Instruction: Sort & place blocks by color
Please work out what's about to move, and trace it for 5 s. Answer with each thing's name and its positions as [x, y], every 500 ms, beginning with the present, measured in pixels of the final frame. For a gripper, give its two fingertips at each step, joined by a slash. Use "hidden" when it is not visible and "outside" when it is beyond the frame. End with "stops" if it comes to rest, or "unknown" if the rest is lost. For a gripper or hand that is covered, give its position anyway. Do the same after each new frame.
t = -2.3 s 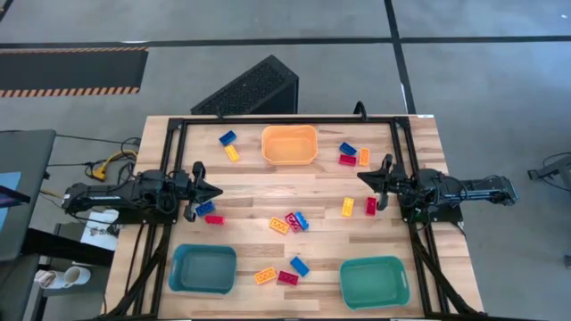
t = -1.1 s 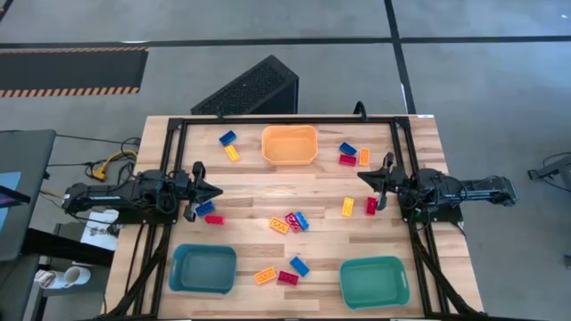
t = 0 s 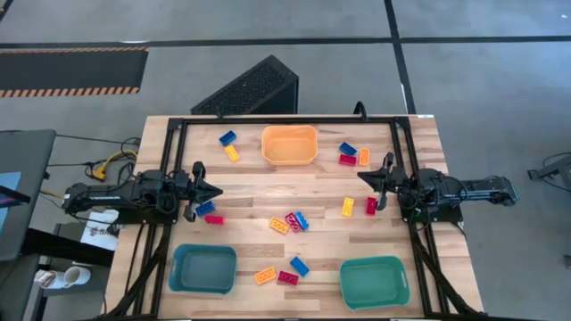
robot's left gripper: [223, 193]/[223, 193] [223, 193]/[223, 193] [223, 190]/[223, 190] [220, 174]/[220, 174] [221, 165]/[222, 167] [229, 147]/[235, 156] [230, 138]/[240, 143] [231, 143]/[241, 147] [227, 148]/[237, 150] [228, 150]/[241, 152] [223, 151]/[239, 151]

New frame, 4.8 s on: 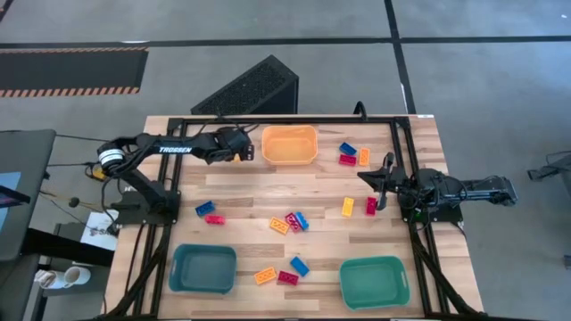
yellow block: [234, 153] [235, 153] hidden hidden hidden hidden [272, 143] [277, 142] [283, 143] [294, 144] [291, 152]
robot's left gripper: [226, 150]/[242, 151] [226, 151]/[242, 151] [226, 156]/[242, 157] [230, 159]/[238, 159] [232, 167]/[238, 168] [236, 178]/[242, 180] [257, 158]/[262, 161] [275, 147]/[280, 151] [277, 147]/[281, 151] [289, 148]/[294, 152] [286, 139]/[296, 148]

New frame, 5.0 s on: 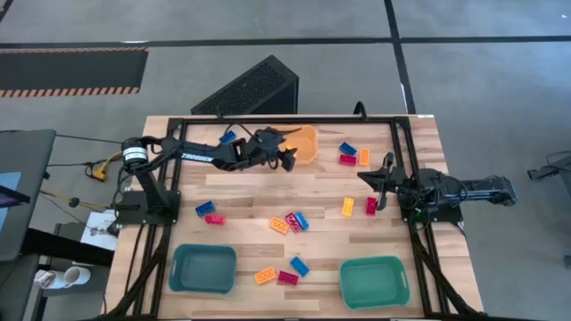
robot's left gripper: [286, 139]/[296, 148] [302, 131]/[308, 145] [284, 137]/[287, 147] [283, 138]/[285, 143] [284, 141]/[285, 146] [284, 142]/[286, 146] [283, 140]/[285, 145] [281, 145]/[282, 150] [280, 150]/[280, 155] [279, 159]/[278, 164] [279, 157]/[278, 162]
robot's right gripper: [357, 175]/[358, 173] [357, 175]/[358, 173] [357, 175]/[358, 173] [359, 171]/[360, 169] [365, 161]/[365, 159] [363, 165]/[367, 156] [360, 180]/[365, 174] [370, 189]/[375, 186] [369, 192]/[378, 189] [366, 204]/[379, 200] [367, 207]/[380, 203]

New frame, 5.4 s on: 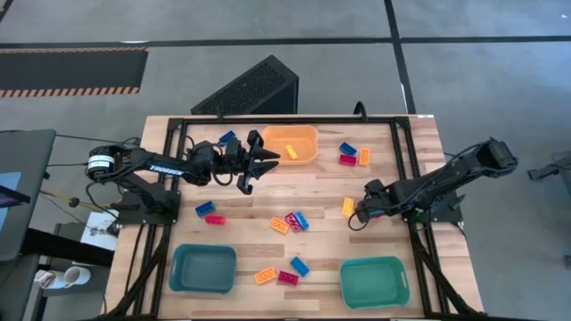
red block: [375, 210] [363, 228] [367, 266] [365, 285] [360, 290] stops
robot's left gripper: [279, 156]/[278, 161] [280, 155]/[279, 161] [281, 156]/[280, 162] [281, 156]/[281, 162] [283, 156]/[282, 161] [284, 155]/[284, 160] [284, 154]/[285, 159] [273, 137]/[276, 141] [249, 111]/[253, 117] [238, 117]/[242, 121] [230, 125]/[234, 130]
robot's right gripper: [370, 210]/[377, 207] [357, 234]/[360, 228] [367, 281]/[369, 271] [368, 285]/[373, 273] [350, 270]/[351, 256] [332, 255]/[331, 245] [328, 233]/[327, 226] [347, 207]/[346, 199] [352, 195]/[352, 187] [350, 184]/[350, 177] [350, 183]/[350, 176]

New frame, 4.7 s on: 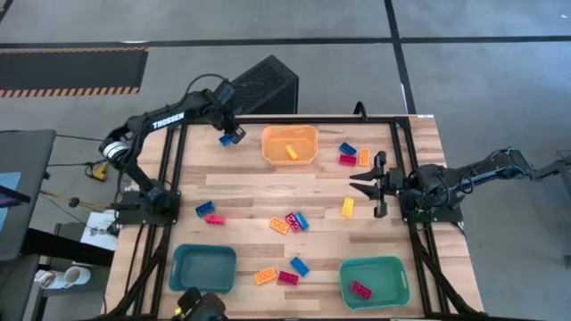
blue block: [227, 138] [227, 138] [227, 138] [227, 138] [228, 140] [229, 146] [230, 163] [232, 179] hidden hidden [218, 265]
robot's left gripper: [230, 127]/[234, 131] [228, 124]/[236, 132] [220, 122]/[230, 132] [221, 133]/[230, 142] [219, 139]/[228, 147] [224, 143]/[227, 147] [221, 151]/[223, 156] [224, 183]/[225, 189] [206, 250]/[206, 257] [204, 260]/[207, 277] [233, 219]/[234, 231]
robot's right gripper: [350, 183]/[350, 176] [350, 183]/[350, 176] [350, 183]/[350, 176] [350, 183]/[350, 176] [348, 180]/[349, 173] [348, 180]/[349, 173] [348, 180]/[349, 173] [348, 181]/[349, 174] [351, 178]/[351, 171] [351, 174]/[352, 167] [351, 167]/[352, 161]

